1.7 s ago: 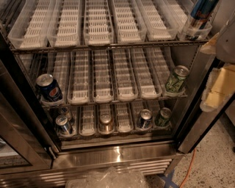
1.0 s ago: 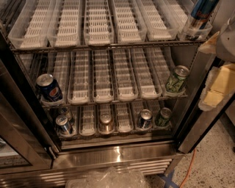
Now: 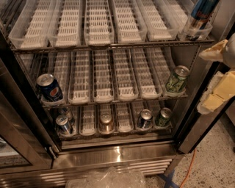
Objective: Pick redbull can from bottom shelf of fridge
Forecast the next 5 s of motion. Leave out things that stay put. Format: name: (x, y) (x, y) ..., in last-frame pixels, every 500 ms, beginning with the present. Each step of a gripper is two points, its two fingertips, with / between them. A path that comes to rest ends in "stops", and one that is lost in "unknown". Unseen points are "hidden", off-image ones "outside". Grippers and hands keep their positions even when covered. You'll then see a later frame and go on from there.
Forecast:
robot gripper: (199, 55)/(200, 112) (175, 74)/(189, 134) (151, 93)/(177, 156) (141, 92)/(167, 154) (128, 97)/(146, 162) (118, 103)/(120, 177) (114, 105)/(109, 183) (117, 108)/(109, 181) (126, 117)/(112, 175) (126, 115)/(113, 173) (127, 115)/(112, 173)

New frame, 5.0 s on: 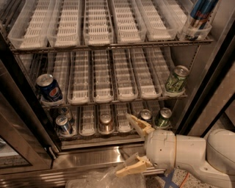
robot gripper: (127, 115)/(112, 173) (121, 126)/(105, 178) (118, 138)/(98, 185) (116, 140)/(95, 184) (117, 140)/(93, 182) (117, 139)/(91, 180) (115, 137)/(86, 175) (111, 135)/(82, 171) (111, 136)/(82, 171) (102, 133)/(74, 168) (93, 130)/(65, 165)

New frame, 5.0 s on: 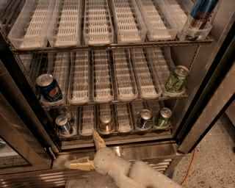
robot gripper: (93, 130)/(65, 165) (93, 128)/(63, 160) (93, 126)/(61, 155) (93, 126)/(59, 153) (88, 122)/(55, 146) (84, 117)/(50, 139) (84, 116)/(49, 137) (85, 115)/(49, 136) (86, 115)/(52, 135) (86, 115)/(53, 134) (80, 116)/(56, 130)

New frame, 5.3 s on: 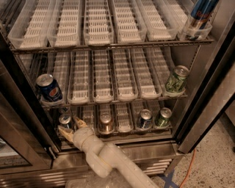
blue and silver Red Bull can: (66, 123) (68, 123) (68, 123) (68, 123) (67, 124) (69, 127) (67, 129) (68, 131) (70, 134) (71, 137) (71, 139)
silver slim can: (67, 114) (67, 114) (67, 114) (67, 114) (67, 114) (67, 114) (65, 118) (65, 121) (65, 123) stops
robot gripper: (74, 117)/(59, 127) (74, 117)/(60, 126) (74, 117)/(61, 126) (74, 118)/(60, 126) (73, 119)/(58, 127) (74, 119)/(59, 128) (72, 120)/(57, 131) (73, 122)/(57, 132) (75, 126)/(60, 136) (77, 129)/(62, 140) (76, 131)/(62, 143)

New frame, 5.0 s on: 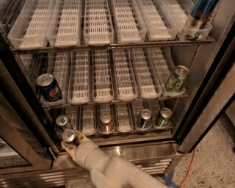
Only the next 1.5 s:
blue and silver Red Bull can: (71, 139) (71, 139) (64, 139) (57, 139)
robot gripper: (76, 131)/(62, 143) (76, 132)/(62, 143) (69, 132)/(56, 145) (63, 133)/(51, 147)

